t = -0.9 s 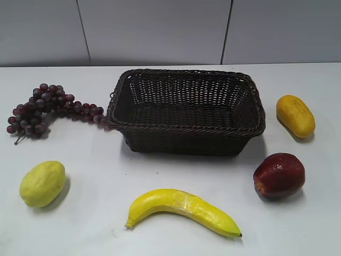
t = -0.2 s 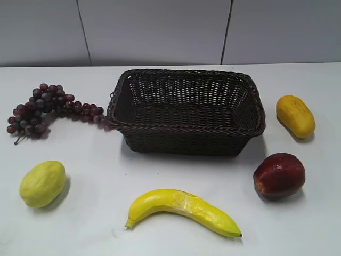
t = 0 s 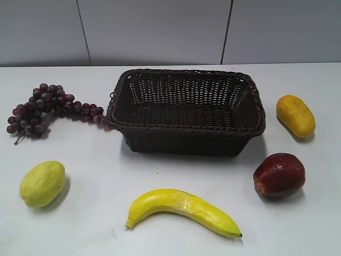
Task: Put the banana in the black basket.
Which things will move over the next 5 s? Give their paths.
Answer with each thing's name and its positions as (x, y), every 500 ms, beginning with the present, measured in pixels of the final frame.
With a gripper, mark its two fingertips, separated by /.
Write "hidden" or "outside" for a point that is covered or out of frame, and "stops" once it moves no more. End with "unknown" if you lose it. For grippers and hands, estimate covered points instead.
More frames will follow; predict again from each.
yellow banana: (183, 207) (183, 207) (183, 207) (183, 207) (183, 207) (184, 204) (174, 127) (169, 70) (175, 97) (179, 109) (181, 111)
robot's right gripper: outside outside (273, 168)/(292, 153) (211, 214)/(222, 190) (208, 226)/(217, 202) (212, 227)/(218, 211) (207, 158)/(213, 142) (202, 78)/(209, 64) (197, 101)/(203, 88) (203, 104)/(218, 80) (276, 95)/(303, 80)

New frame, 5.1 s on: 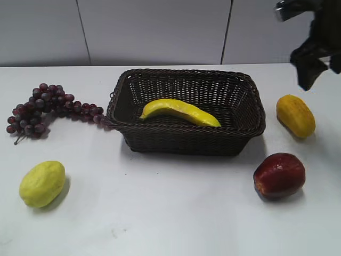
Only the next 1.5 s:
robot's right gripper: (300, 84)/(329, 70) outside outside outside

